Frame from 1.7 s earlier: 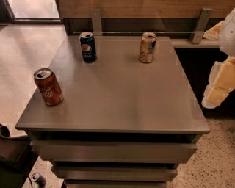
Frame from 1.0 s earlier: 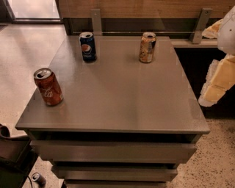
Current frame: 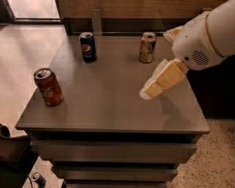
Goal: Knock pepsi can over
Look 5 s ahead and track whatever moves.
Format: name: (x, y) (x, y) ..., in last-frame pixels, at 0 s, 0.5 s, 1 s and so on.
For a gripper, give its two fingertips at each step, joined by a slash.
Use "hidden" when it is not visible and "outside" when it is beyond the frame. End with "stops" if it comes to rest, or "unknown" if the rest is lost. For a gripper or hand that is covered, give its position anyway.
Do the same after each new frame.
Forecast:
robot gripper with yellow fingers: (143, 95)/(164, 35) (129, 81)/(155, 30) (116, 66)/(146, 25) (105, 56)/(138, 22) (99, 55)/(132, 23) (94, 55)/(127, 24) (90, 55)/(121, 27) (86, 54)/(117, 30) (83, 54)/(113, 32) (79, 54)/(110, 34) (76, 53)/(107, 35)

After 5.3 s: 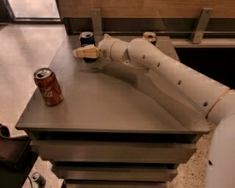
blue pepsi can: (88, 47) (88, 48) (86, 48) (85, 48) (85, 47) (90, 44) (94, 40) (98, 43) (101, 47) (103, 51) (100, 55)
robot gripper with yellow fingers: (75, 53)/(105, 35) (76, 49)/(94, 38) (78, 47)/(85, 40) (77, 47)/(84, 40) (77, 47)/(84, 39) (82, 44)/(87, 36) (86, 40)/(91, 32) (89, 43)/(93, 35) (92, 48)/(95, 40) (93, 53)/(96, 44) (90, 58)/(95, 49)

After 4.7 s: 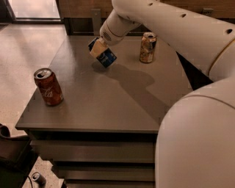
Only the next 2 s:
blue pepsi can: (102, 53) (99, 56) (95, 58) (93, 59) (93, 59)
robot gripper with yellow fingers: (92, 54)/(96, 46) (89, 59)/(94, 50) (86, 63)/(91, 53) (84, 64)/(90, 55) (84, 64)/(90, 55)

